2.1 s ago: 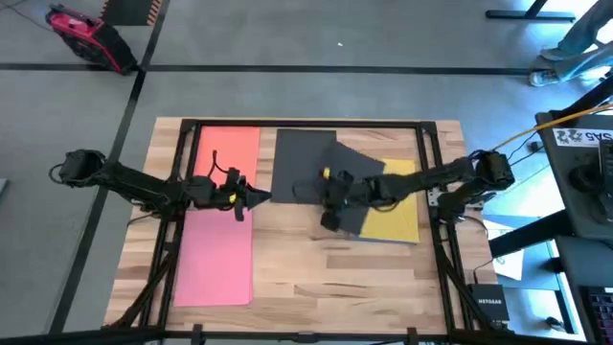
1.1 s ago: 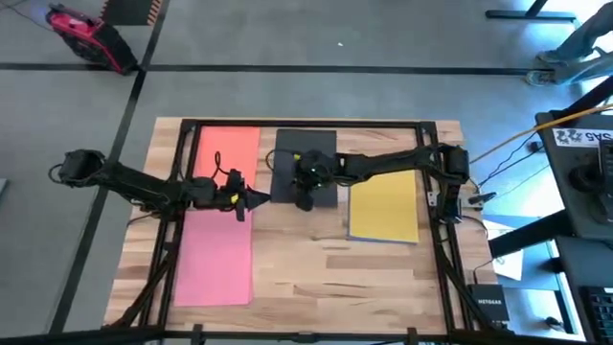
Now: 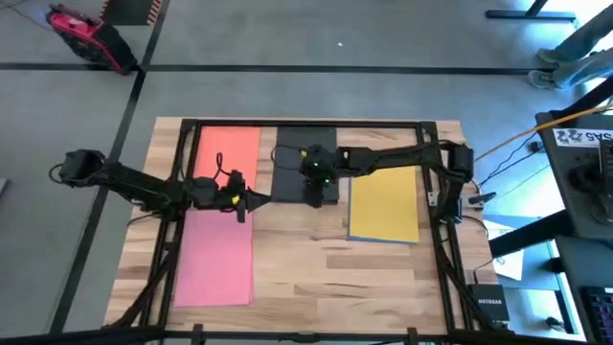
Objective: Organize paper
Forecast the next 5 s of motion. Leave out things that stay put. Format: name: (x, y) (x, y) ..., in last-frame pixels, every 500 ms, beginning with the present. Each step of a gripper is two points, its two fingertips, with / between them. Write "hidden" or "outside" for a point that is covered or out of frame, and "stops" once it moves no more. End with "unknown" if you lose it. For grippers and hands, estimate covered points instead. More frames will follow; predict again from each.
left gripper: (272, 199)/(272, 197) (269, 205)/(269, 203) (268, 204)/(268, 202) (268, 204)/(268, 202) (267, 204)/(267, 202) (267, 204)/(267, 202) (261, 224)/(262, 222) (259, 245)/(261, 243) (257, 274)/(259, 272) (257, 283)/(259, 281) (255, 284)/(257, 282)
right gripper: (306, 171)/(303, 153) (328, 186)/(324, 167) (331, 187)/(329, 172) (333, 185)/(331, 176) (331, 186)/(329, 181) (330, 186)/(328, 181) (331, 184)/(329, 180) (330, 198)/(329, 194) (335, 211)/(334, 206) stops

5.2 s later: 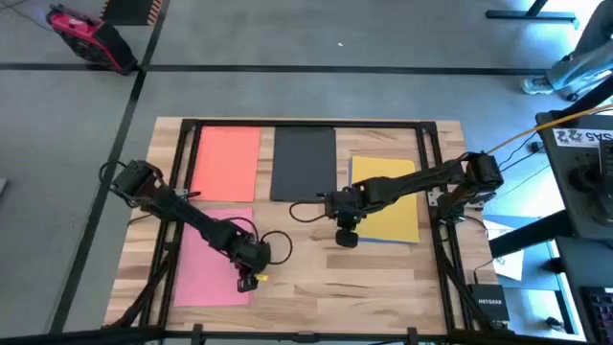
left gripper: (254, 285)/(256, 283) (249, 284)/(251, 282) (246, 284)/(248, 282) (245, 285)/(247, 283) (254, 278)/(256, 276) (257, 254)/(258, 252) (256, 244)/(258, 242) (253, 243)/(255, 241) (252, 239)/(254, 237) (261, 237)/(263, 235) (283, 235)/(285, 233)

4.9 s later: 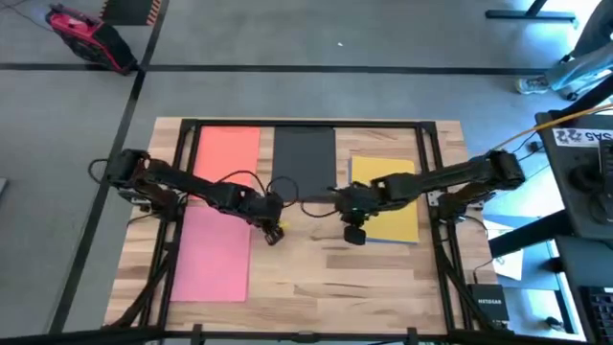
yellow paper sheet: (384, 198) (384, 198) (384, 198) (384, 198) (384, 197) (383, 197) (383, 197) (383, 198) (373, 210) (354, 232) (332, 256)
left gripper: (280, 235)/(282, 233) (299, 236)/(299, 233) (288, 237)/(289, 234) (283, 240)/(284, 237) (282, 242)/(282, 240) (282, 242)/(282, 239) (283, 242)/(283, 239) (282, 243)/(282, 241) (282, 243)/(282, 241) (284, 238)/(284, 235) (287, 229)/(287, 226)
right gripper: (343, 211)/(332, 191) (360, 237)/(349, 209) (361, 242)/(348, 217) (358, 241)/(346, 219) (355, 241)/(344, 220) (351, 240)/(339, 221) (352, 238)/(341, 220) (349, 236)/(344, 228) (342, 244)/(339, 240) (327, 261)/(325, 257) (310, 278)/(308, 274)

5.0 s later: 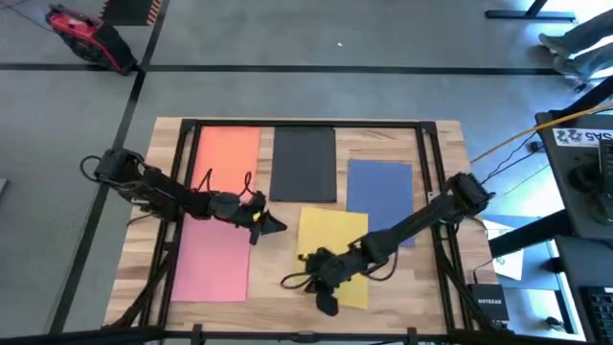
yellow paper sheet: (332, 256) (315, 262) (306, 257) (302, 252) (301, 249) (302, 249) (301, 251) stops
blue paper sheet: (380, 202) (380, 202) (380, 202) (380, 202) (380, 202) (380, 202) (380, 202) (380, 202) (380, 202) (378, 194) (374, 182)
left gripper: (287, 229)/(287, 226) (283, 240)/(283, 237) (279, 247)/(279, 245) (273, 248)/(273, 245) (270, 247)/(270, 245) (270, 247)/(271, 244) (271, 247)/(272, 245) (275, 245)/(275, 242) (275, 229)/(275, 227) (276, 215)/(276, 213) (278, 206)/(278, 203)
right gripper: (310, 278)/(308, 274) (293, 284)/(291, 280) (286, 280)/(284, 277) (280, 284)/(277, 263) (275, 288)/(272, 253) (273, 289)/(272, 252) (283, 282)/(276, 249) (298, 265)/(288, 240) (338, 244)/(332, 218) (352, 231)/(348, 207) (354, 216)/(351, 191)

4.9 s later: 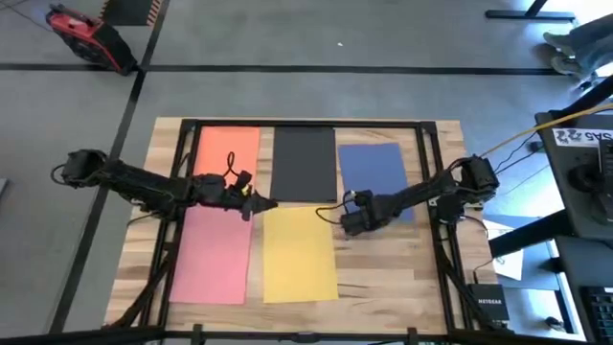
blue paper sheet: (374, 183) (374, 176) (374, 176) (375, 177) (377, 178) (378, 178) (384, 177) (386, 177) (386, 177) stops
left gripper: (278, 206)/(278, 203) (279, 204)/(279, 201) (279, 199)/(279, 196) (279, 198)/(279, 195) (279, 196)/(279, 194) (279, 195)/(279, 193) (279, 195)/(279, 193) (279, 195)/(279, 193) (278, 194)/(278, 192) (278, 191)/(278, 189) (278, 188)/(278, 186)
right gripper: (351, 218)/(348, 195) (364, 204)/(364, 178) (375, 199)/(374, 175) (375, 197)/(374, 173) (375, 195)/(374, 170) (376, 194)/(375, 169) (383, 191)/(382, 167) (385, 185)/(384, 163) (378, 182)/(378, 161) (374, 179)/(374, 158) (370, 176)/(370, 154)

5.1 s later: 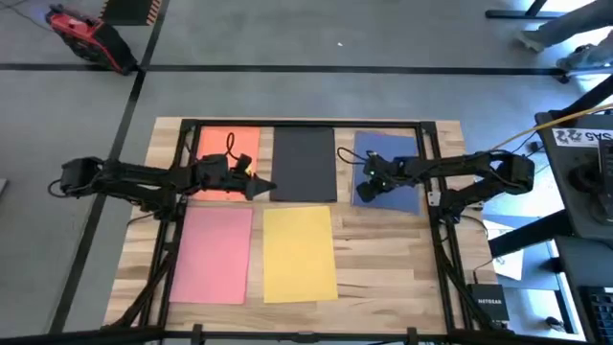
right gripper: (369, 175)/(370, 153) (367, 181)/(367, 157) (361, 201)/(353, 178) (357, 208)/(346, 186) (353, 209)/(342, 187) (350, 214)/(338, 192) (350, 221)/(338, 199) (352, 219)/(340, 197) (354, 218)/(343, 199) (354, 217)/(346, 201) (354, 214)/(350, 206)

